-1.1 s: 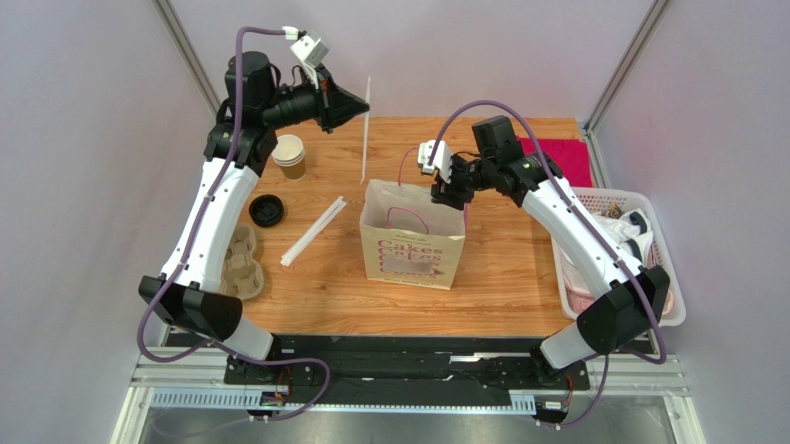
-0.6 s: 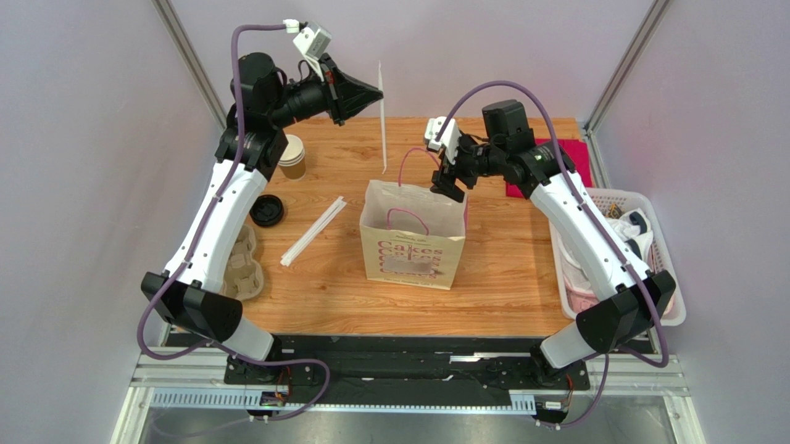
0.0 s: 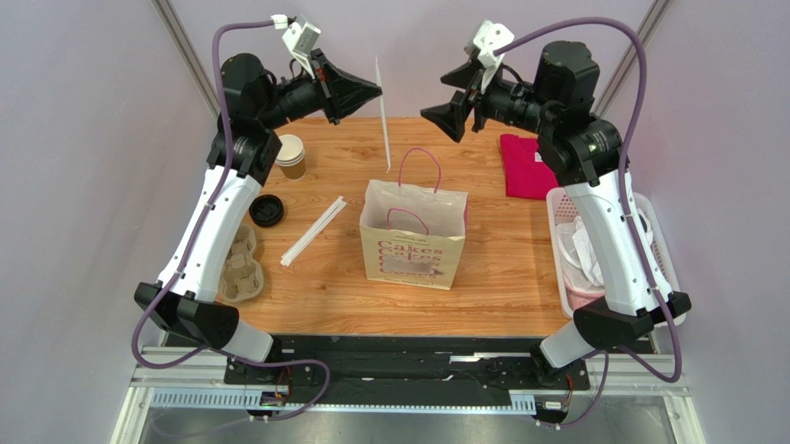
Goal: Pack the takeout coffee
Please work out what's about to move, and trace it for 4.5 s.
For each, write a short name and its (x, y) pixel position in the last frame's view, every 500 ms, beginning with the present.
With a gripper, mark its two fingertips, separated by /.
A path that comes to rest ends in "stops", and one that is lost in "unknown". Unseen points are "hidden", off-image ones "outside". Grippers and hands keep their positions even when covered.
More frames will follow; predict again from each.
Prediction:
white wrapped straw: (384, 113) (383, 122) (389, 130) (393, 132) (408, 146) (417, 186) (420, 214) (399, 231) stops
robot's left gripper: (381, 88)/(381, 88) (377, 97)/(377, 97) (384, 105)/(384, 105) (386, 107)/(386, 107) (321, 103)/(345, 115) (310, 134)/(336, 148) (312, 143)/(338, 158) (317, 144)/(342, 157) (315, 136)/(341, 148) (296, 192)/(324, 199)
robot's right gripper: (424, 111)/(443, 79) (398, 78)/(410, 61) (375, 91)/(383, 76) (376, 93)/(376, 93) (387, 106)/(387, 106) (391, 155)/(391, 155) (396, 192)/(398, 188) (396, 188)/(413, 159) (452, 143)/(488, 120) (505, 201)/(543, 194)

